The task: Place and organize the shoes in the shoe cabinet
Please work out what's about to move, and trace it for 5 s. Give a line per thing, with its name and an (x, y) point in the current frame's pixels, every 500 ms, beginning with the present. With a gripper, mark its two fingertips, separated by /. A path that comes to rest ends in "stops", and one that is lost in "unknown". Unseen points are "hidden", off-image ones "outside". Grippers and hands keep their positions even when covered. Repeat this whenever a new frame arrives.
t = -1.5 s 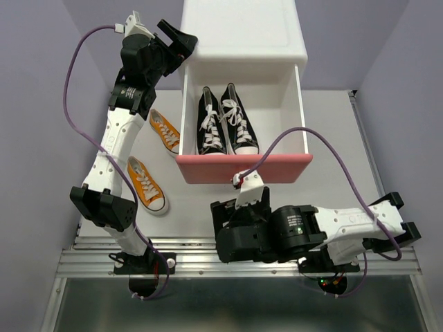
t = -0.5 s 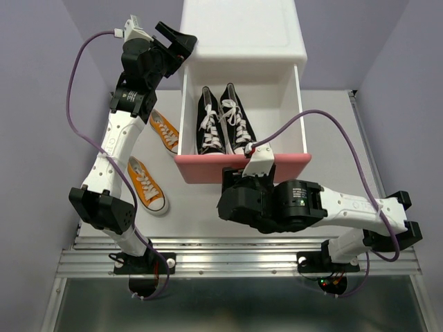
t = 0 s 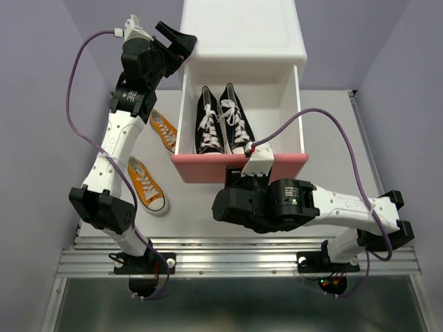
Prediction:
dark pink drawer: (240, 126) (241, 113) (242, 100) (242, 90) (241, 85) stops
light pink drawer: hidden hidden (237, 129) (237, 129) (237, 129) (237, 129) (237, 129) (237, 129) (237, 129) (239, 134) (240, 141)
black sneaker: (209, 124) (211, 102) (213, 80) (214, 66) hidden hidden hidden hidden hidden hidden hidden
black sneaker: (237, 122) (236, 100) (235, 79) (235, 66) hidden hidden hidden hidden hidden hidden hidden
robot's right gripper: (226, 180)/(245, 179) (223, 158)/(243, 158) (229, 124)/(247, 126) (230, 95)/(247, 97) (226, 92)/(249, 95) (234, 111)/(260, 112) (230, 146)/(254, 146) (226, 138)/(250, 140) (229, 132)/(243, 134) (229, 136)/(243, 138) (228, 162)/(243, 163)

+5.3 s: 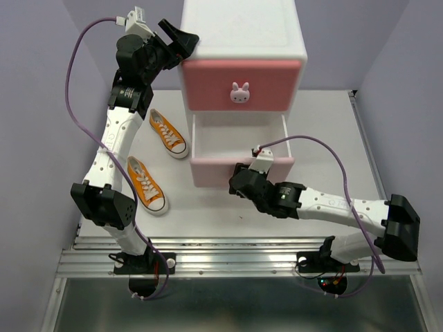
light pink drawer: (242, 149) (244, 155) (243, 158) (241, 159) stops
robot's left gripper: (180, 52)/(197, 41) (179, 53)/(196, 42) (179, 52)/(196, 42) (179, 52)/(196, 41) (179, 52)/(196, 41) (177, 51)/(194, 39) (178, 50)/(194, 37) (152, 51)/(166, 33) (112, 131)/(127, 111) (126, 190)/(139, 170) (131, 188)/(143, 171)
robot's right gripper: (228, 183)/(243, 184) (231, 196)/(246, 197) (231, 206)/(246, 206) (231, 223)/(256, 220) (231, 220)/(255, 210) (240, 142)/(269, 145) (284, 123)/(310, 136) (289, 124)/(313, 138) (302, 126)/(325, 142) (321, 127)/(341, 144) (315, 131)/(337, 147)

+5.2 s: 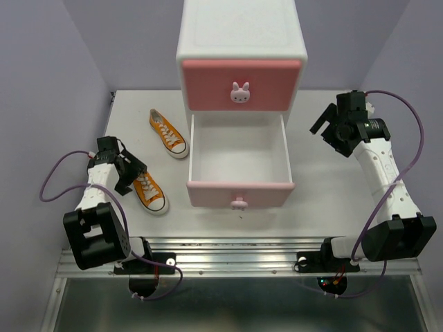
orange sneaker: (147, 186) (147, 186) (149, 188) (148, 155) (174, 133) (210, 137) (224, 148) (232, 152) (230, 156) (221, 156) (213, 156)
robot's left gripper: (131, 188)/(144, 173) (134, 187)/(144, 176) (141, 180)/(141, 180) (133, 149)/(133, 149) (163, 125)/(163, 125) (205, 129)/(205, 129) (217, 141)/(217, 141) (226, 147)/(226, 147) (225, 151)/(225, 151) (219, 149)/(219, 148) (212, 150)/(213, 150)
robot's right gripper: (315, 132)/(337, 148) (315, 133)/(337, 149) (315, 134)/(336, 150) (314, 133)/(336, 149) (314, 135)/(336, 149) (314, 134)/(337, 149) (316, 134)/(339, 148) (316, 137)/(339, 151) (314, 140)/(337, 154) stops

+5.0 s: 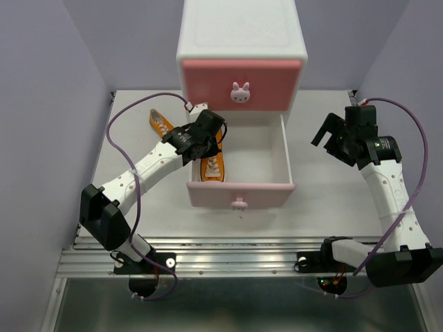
orange sneaker: (169, 134) (169, 134) (169, 134) (169, 134) (169, 134) (169, 134) (169, 134) (169, 134) (159, 121) (186, 134) (223, 154)
robot's left gripper: (212, 150)/(213, 150) (215, 154)/(215, 154) (210, 155)/(224, 151) (210, 145)/(226, 139) (174, 130)/(194, 114) (148, 136)/(163, 117) (154, 129)/(169, 117) (164, 128)/(164, 128) (154, 120)/(154, 120) (155, 112)/(155, 112) (216, 147)/(216, 147)

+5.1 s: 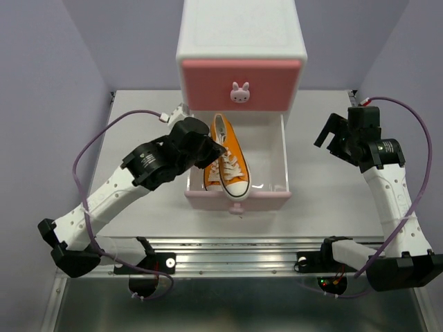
orange sneaker: (230, 158) (251, 156) (258, 152) (254, 150) (248, 155) (246, 159) (242, 162) (240, 162) stops
robot's left gripper: (223, 148)/(223, 148) (240, 150)/(240, 150) (246, 141)/(246, 141) (247, 142)/(247, 142) (242, 147)/(242, 147) (243, 153)/(243, 153) (237, 158)/(237, 158) (235, 157)/(235, 157) (230, 158)/(230, 158) (230, 158)/(230, 158) (225, 160)/(236, 157)

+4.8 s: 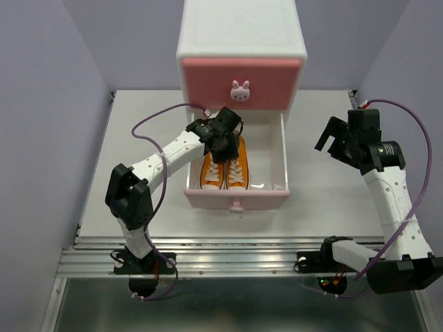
light pink drawer: (237, 162) (237, 162) (237, 162) (237, 162) (237, 162) (237, 162) (237, 162) (237, 162) (237, 162) (239, 157) (239, 147)
orange sneaker: (214, 163) (214, 163) (214, 163) (214, 163) (214, 163) (214, 163) (214, 163) (214, 163) (214, 163) (215, 154) (215, 139)
orange sneaker: (237, 163) (237, 163) (237, 163) (237, 163) (237, 163) (237, 163) (237, 163) (237, 163) (237, 163) (238, 154) (238, 139)
robot's left gripper: (226, 159)/(235, 157) (223, 161)/(240, 157) (214, 125)/(238, 117) (228, 156)/(254, 157) (234, 213)/(262, 217) (224, 223)/(250, 223) (221, 224)/(246, 220) (220, 216)/(245, 211) (226, 206)/(244, 204) (231, 199)/(248, 198) (228, 172)/(245, 170)
robot's right gripper: (319, 145)/(344, 157) (319, 143)/(344, 155) (317, 97)/(342, 107) (290, 19)/(310, 21) (236, 42)/(259, 36) (242, 49)/(267, 41) (241, 51)/(266, 42) stops

